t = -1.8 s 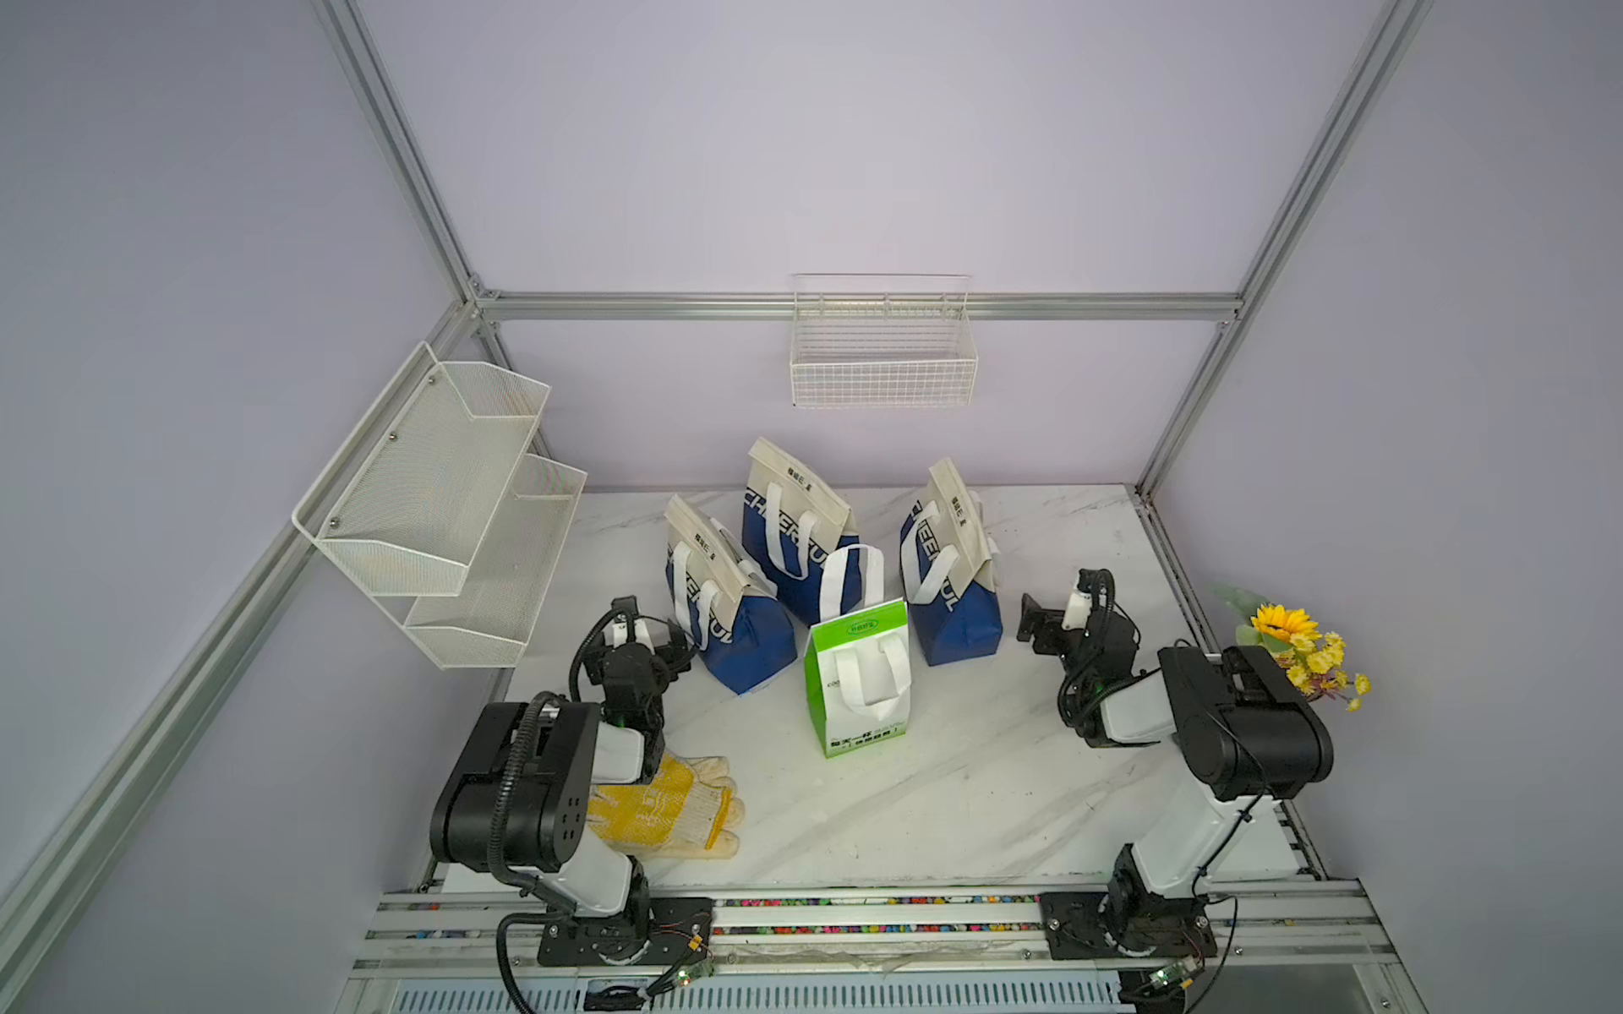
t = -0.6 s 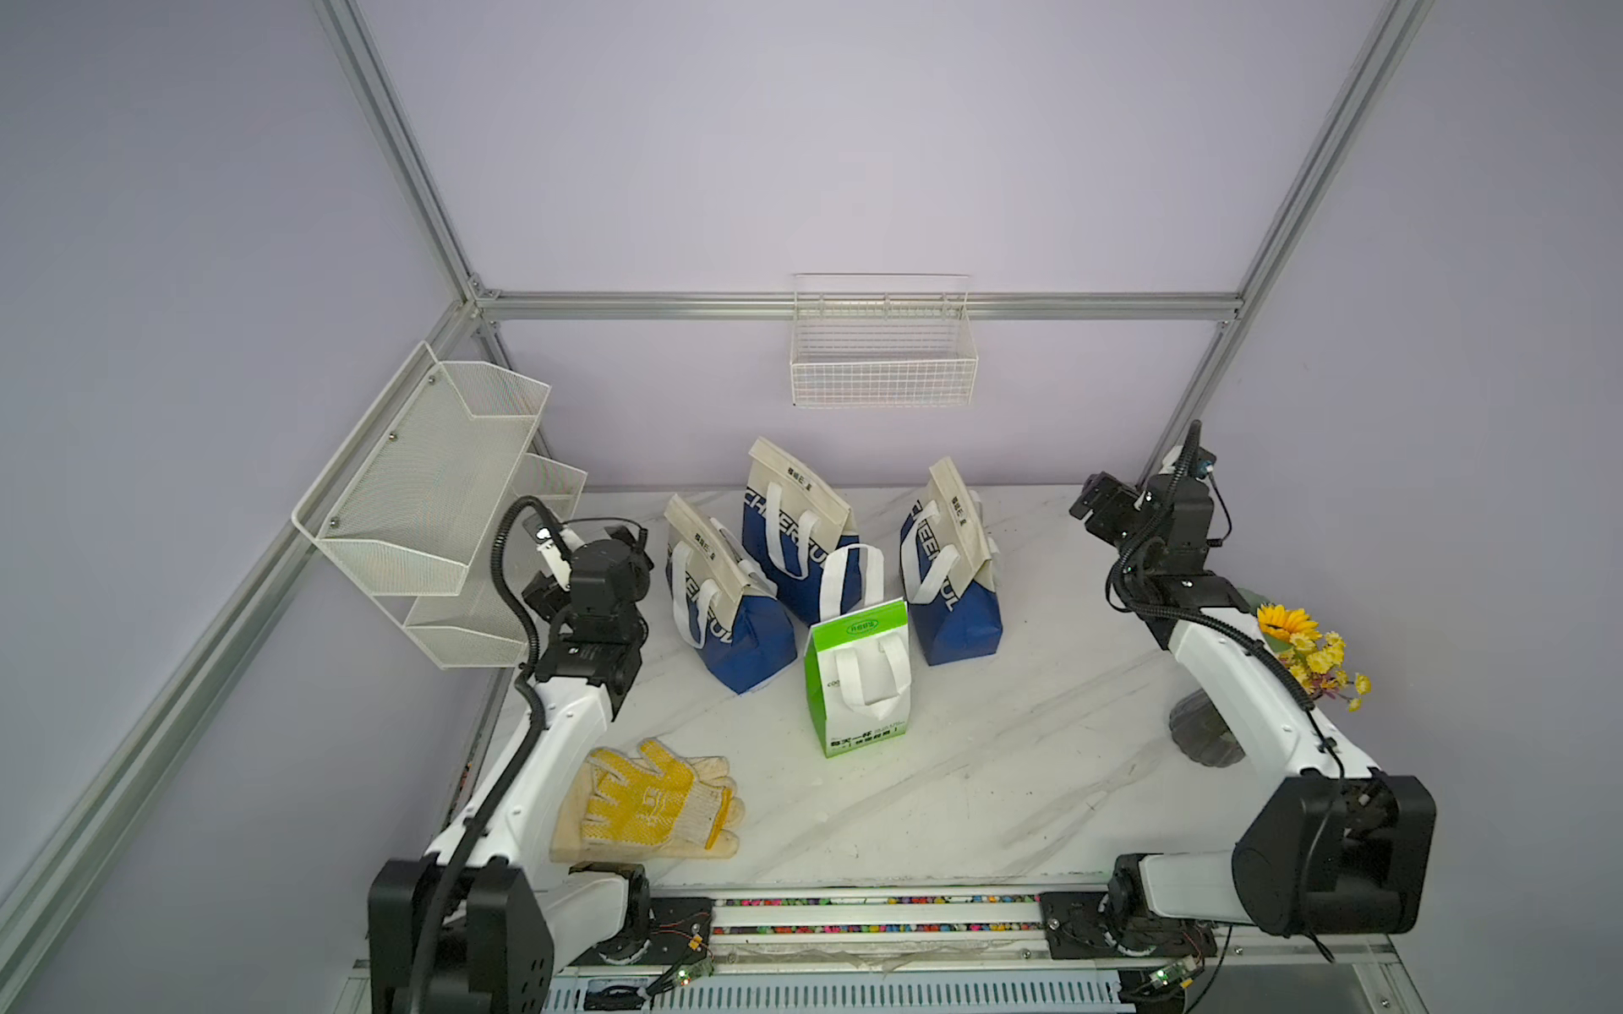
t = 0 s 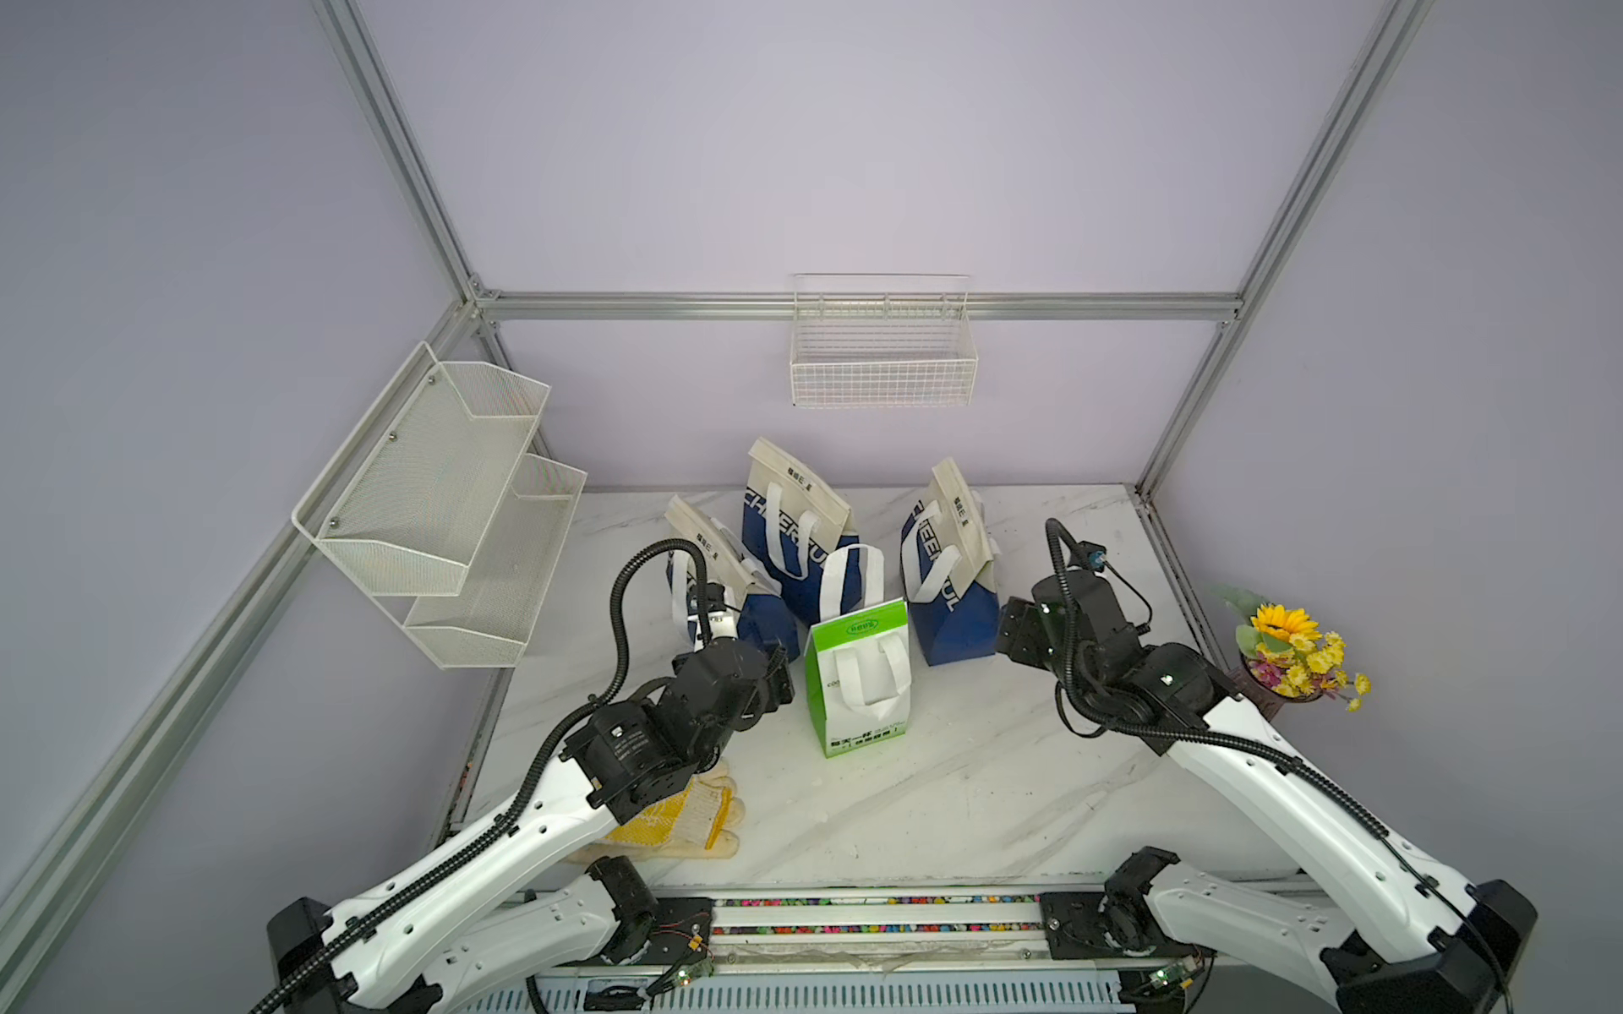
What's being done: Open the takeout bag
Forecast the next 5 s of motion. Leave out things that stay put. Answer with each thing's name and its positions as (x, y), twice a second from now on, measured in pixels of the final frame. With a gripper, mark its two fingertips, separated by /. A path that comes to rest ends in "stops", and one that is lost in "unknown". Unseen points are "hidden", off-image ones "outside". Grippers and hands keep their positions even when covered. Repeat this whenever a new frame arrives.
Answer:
green and white takeout bag: (857, 669) (857, 669) (860, 669) (865, 667) (886, 673) (908, 679) (911, 678) (915, 675) (913, 676) (865, 679) (860, 685)
robot's left gripper: (726, 653)/(786, 646) (777, 692)/(818, 692) (807, 703)/(848, 704) (810, 702)/(834, 701) (816, 681)/(829, 680) (818, 670)/(833, 668) (790, 669)/(830, 665) (798, 667)/(833, 664) (802, 669)/(834, 666) (823, 627)/(855, 622) (847, 640)/(871, 630)
robot's right gripper: (1003, 612)/(1059, 627) (904, 630)/(950, 623) (826, 608)/(883, 591) (864, 582)/(888, 578) (907, 595)/(909, 594) (913, 624)/(954, 620) (818, 652)/(875, 633) (915, 587)/(951, 588) (925, 608)/(927, 608) (870, 613)/(872, 612) (856, 627)/(858, 626)

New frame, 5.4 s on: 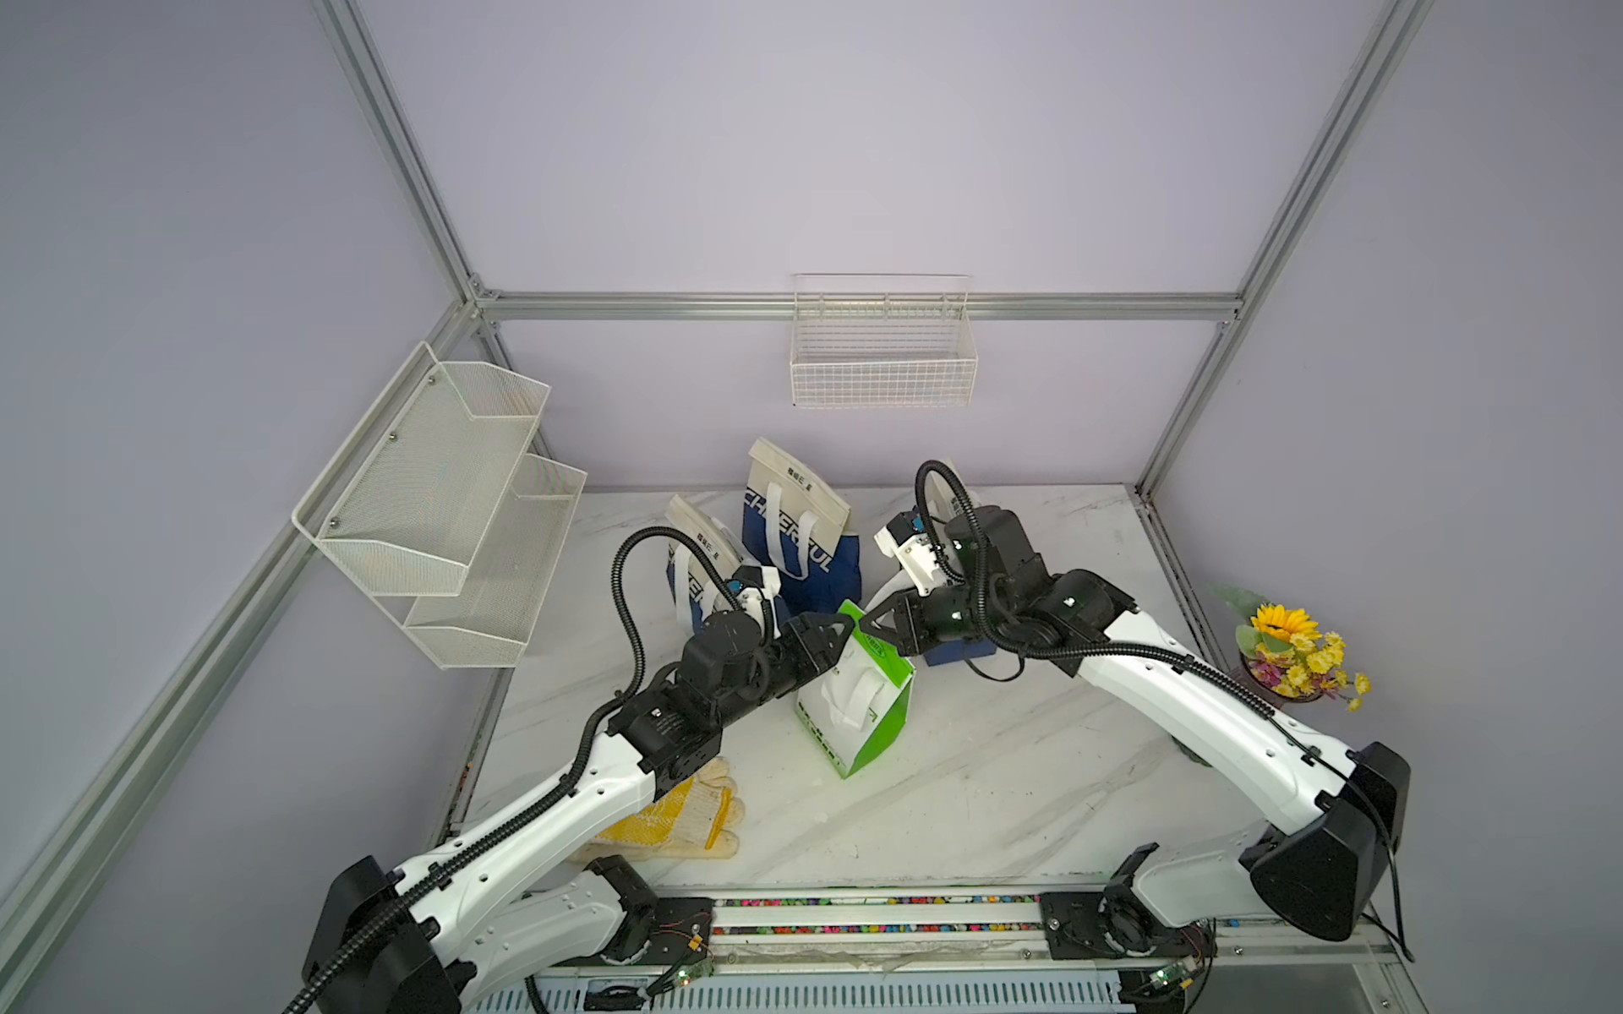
robot's right gripper: (860, 627)/(861, 627) (859, 627)/(860, 627) (864, 624)/(865, 624) (865, 623)/(867, 623) (867, 621)/(869, 621) (881, 631)/(920, 616) (860, 729)/(917, 700) (862, 740)/(914, 724) (892, 692)/(895, 692) (901, 671)/(903, 671) (904, 667)/(941, 649)

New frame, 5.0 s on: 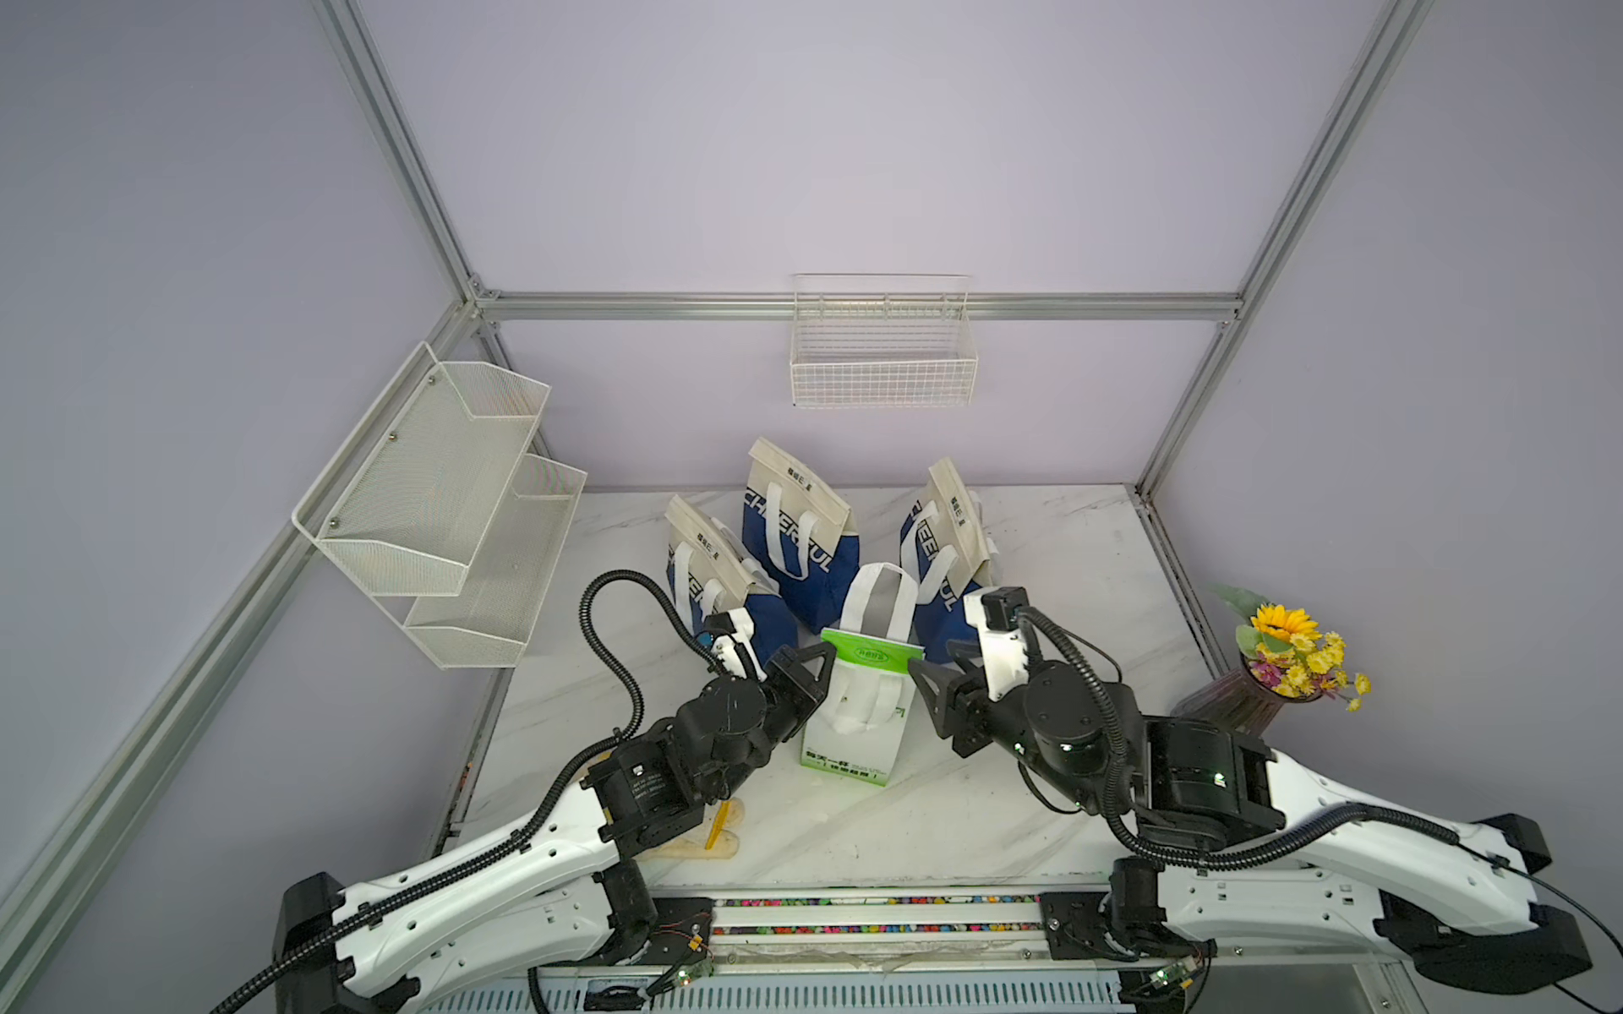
green and white takeout bag: (862, 692) (863, 692) (865, 692) (865, 692) (865, 692) (860, 687) (854, 684) (847, 680) (824, 664) stops
robot's right gripper: (904, 667)/(941, 649) (825, 676)/(859, 653) (836, 669)/(886, 641) (862, 668)/(906, 643) (839, 684)/(876, 659) (857, 644)/(890, 629) (855, 652)/(888, 633) (838, 654)/(872, 634) (847, 618)/(870, 607) (847, 662)/(880, 633) (823, 657)/(851, 631)

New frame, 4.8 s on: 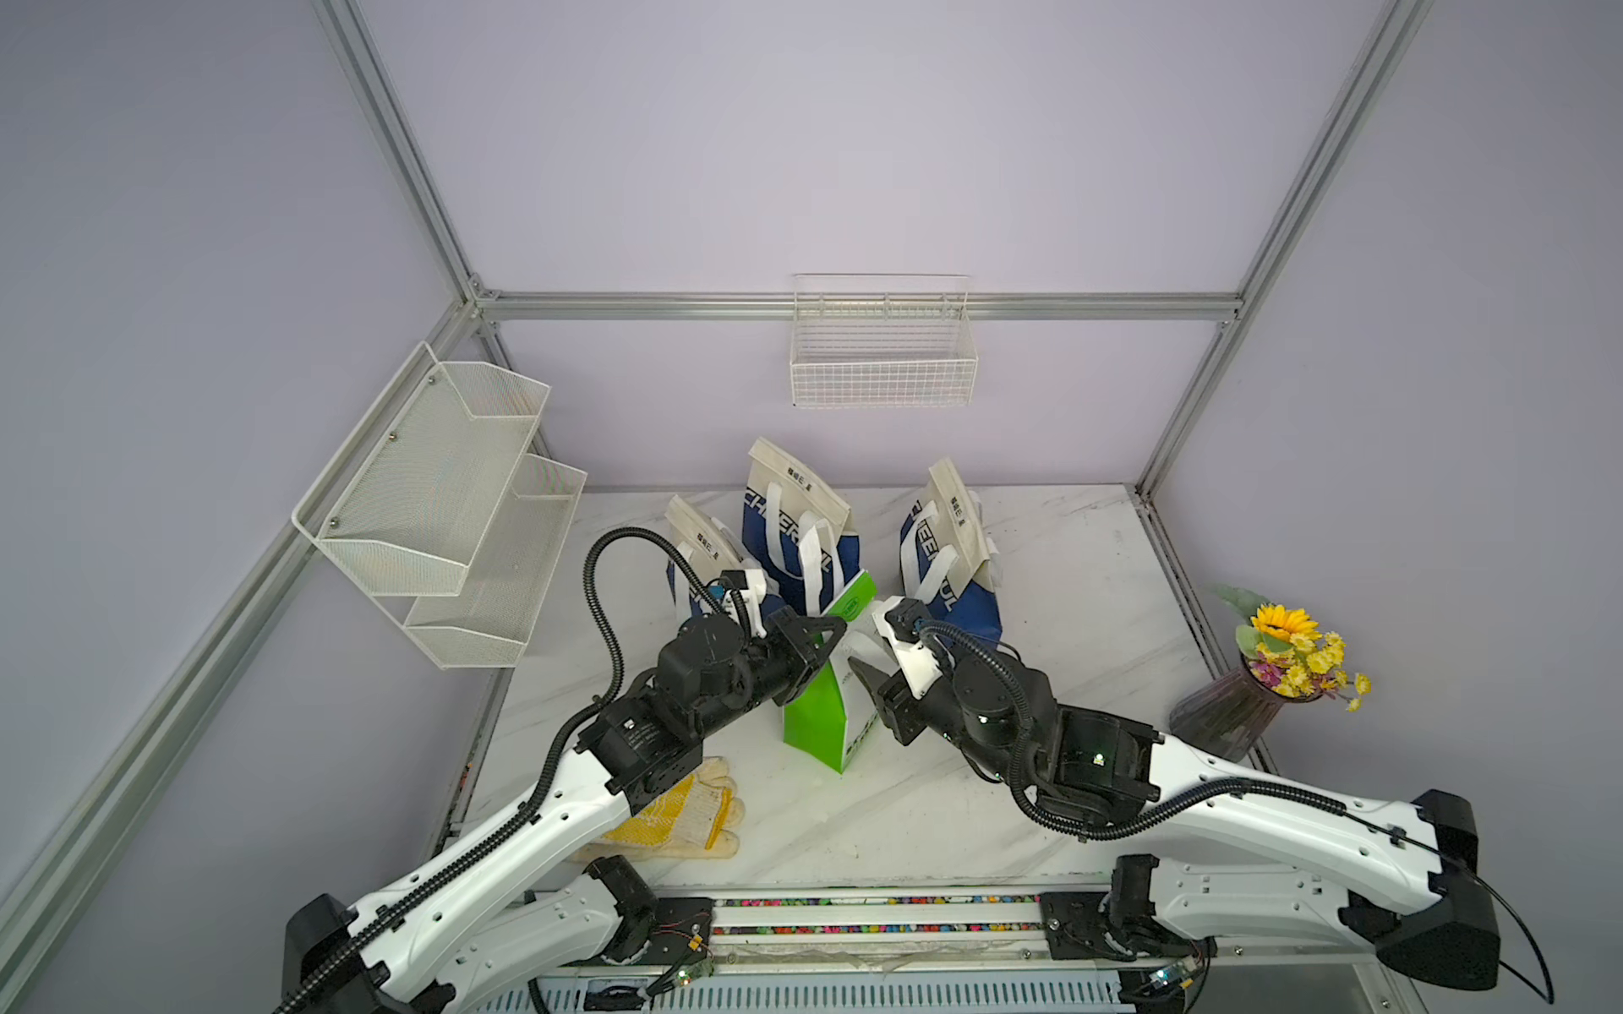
green and white takeout bag: (832, 669) (831, 662) (833, 665) (826, 667) (822, 655) (828, 659) (860, 647) (860, 680) (874, 679) (860, 654) (846, 671)
robot's left gripper: (844, 623)/(844, 622) (833, 625)/(833, 624) (831, 621)/(832, 620) (831, 621)/(832, 620) (828, 621)/(828, 621) (823, 622)/(825, 617) (781, 645)/(825, 629) (853, 659)/(886, 662) (880, 656)/(880, 656) (864, 659)/(865, 659) (862, 670)/(865, 670)
robot's right gripper: (849, 663)/(880, 636) (812, 651)/(832, 630) (822, 635)/(835, 622) (820, 634)/(845, 608) (824, 618)/(836, 605) (819, 607)/(821, 605) (865, 602)/(866, 601) (874, 629)/(876, 628) (888, 617)/(890, 616) (883, 593)/(884, 592) (901, 615)/(952, 588)

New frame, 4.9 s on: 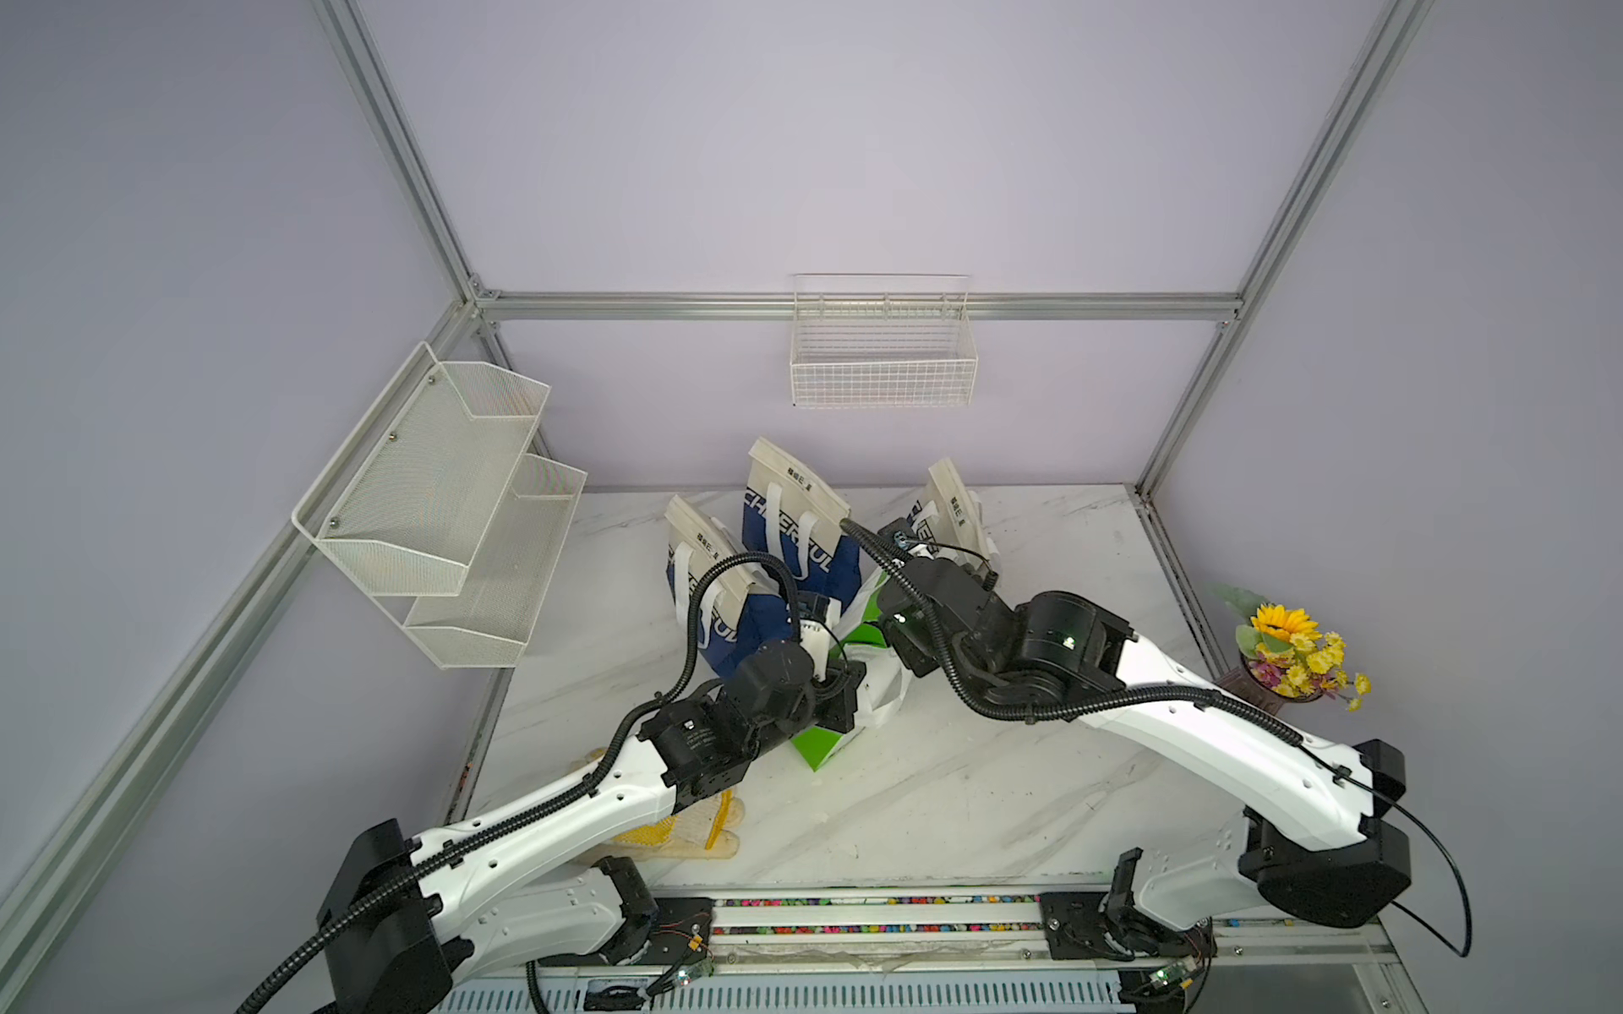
green and white takeout bag: (849, 672) (834, 667) (834, 669) (832, 671) (832, 672) (832, 672) (834, 672) (834, 672) (847, 672) (870, 664) (1002, 592)
robot's left gripper: (864, 670)/(865, 670) (820, 679)/(861, 687) (758, 681)/(822, 693) (774, 634)/(840, 661) (784, 612)/(830, 632) (814, 593)/(815, 594) (788, 592)/(831, 605) (789, 593)/(823, 602) (818, 602)/(819, 602) (858, 597)/(859, 598) (984, 514)/(985, 514)
robot's right gripper: (895, 612)/(943, 584) (895, 629)/(949, 606) (852, 625)/(898, 610) (850, 617)/(891, 606) (854, 614)/(887, 606) (856, 613)/(886, 606) (856, 610)/(896, 598) (863, 607)/(902, 596) (853, 613)/(895, 595) (890, 579)/(933, 562) (1080, 439)/(1145, 455)

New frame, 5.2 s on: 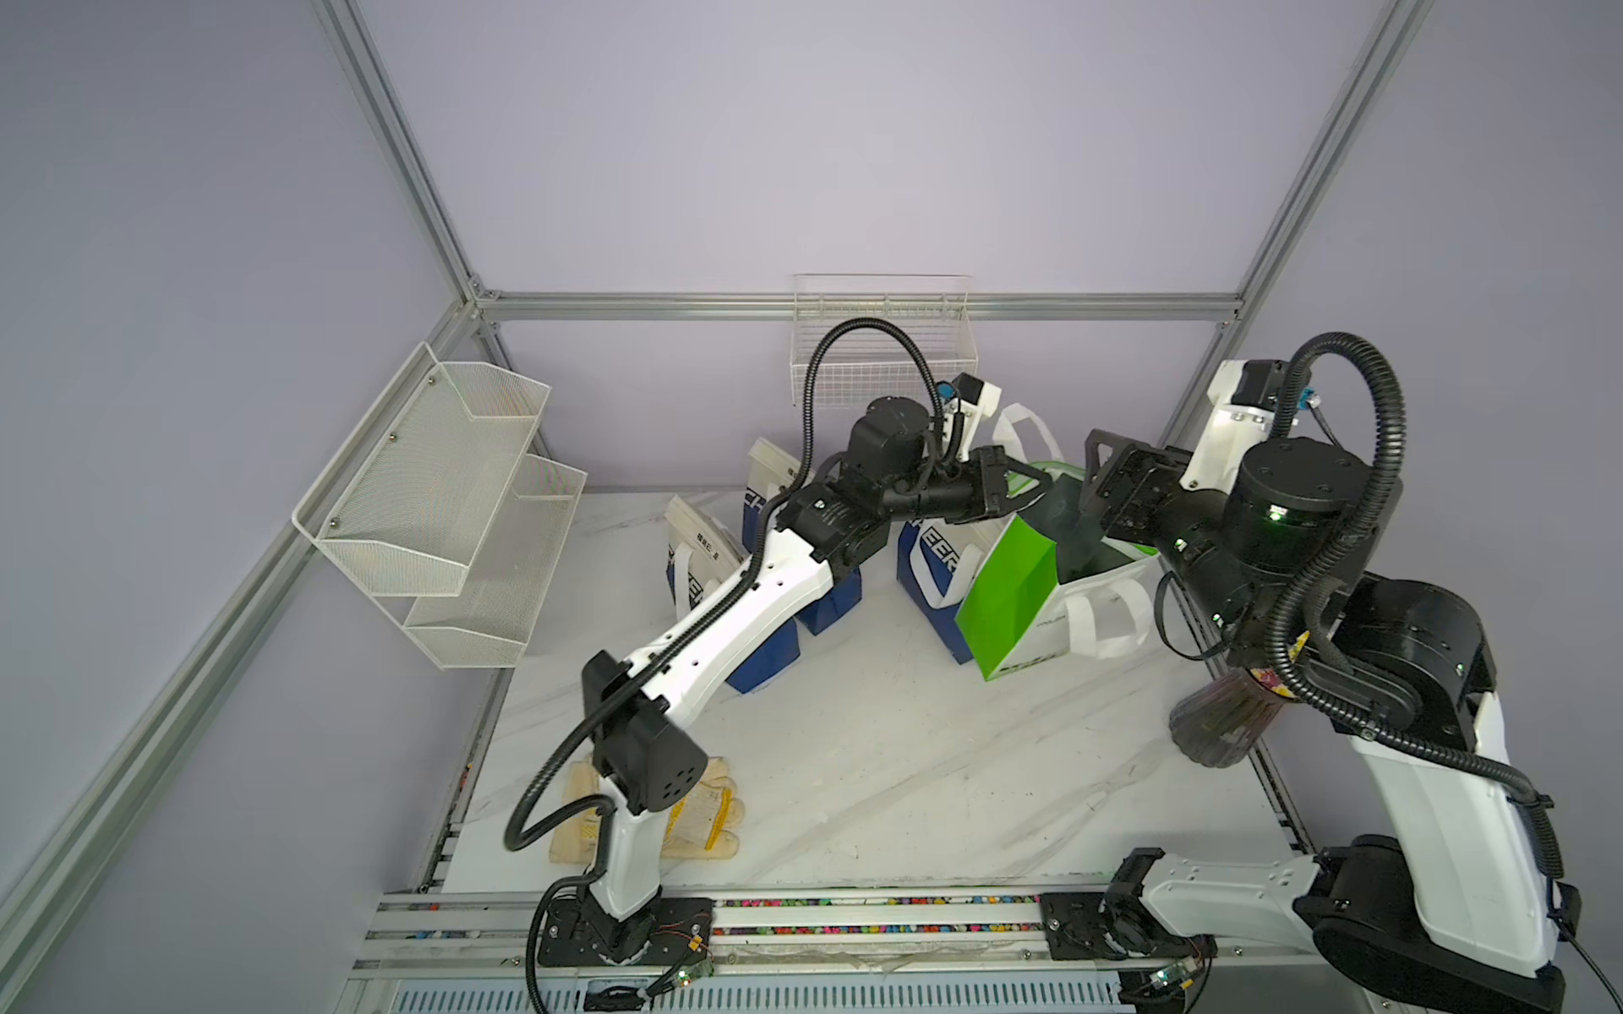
green and white takeout bag: (1055, 563) (1091, 547) (1058, 551) stops
blue and beige takeout bag: (954, 570) (960, 575) (952, 577) (950, 575) (949, 575) (947, 574) (931, 606) (910, 657) (908, 685) (910, 683) (910, 672)
robot's left gripper: (1052, 480)/(1053, 480) (1081, 464)/(1081, 464) (1061, 499)/(1069, 491) (1034, 494)/(1075, 470) (895, 524)/(955, 529) (801, 670)/(846, 672) (811, 676)/(841, 676) (838, 641)/(862, 640) (838, 631)/(861, 627) (851, 622)/(873, 617) (850, 597)/(867, 588)
robot's right gripper: (1091, 436)/(1159, 453) (1172, 445)/(1243, 470) (1078, 499)/(1155, 514) (1074, 503)/(1131, 520) (978, 541)/(1027, 542) (938, 516)/(970, 518) (947, 520)/(950, 520) (901, 607)/(904, 606) (884, 630)/(893, 625) (877, 612)/(900, 604) (888, 581)/(903, 579)

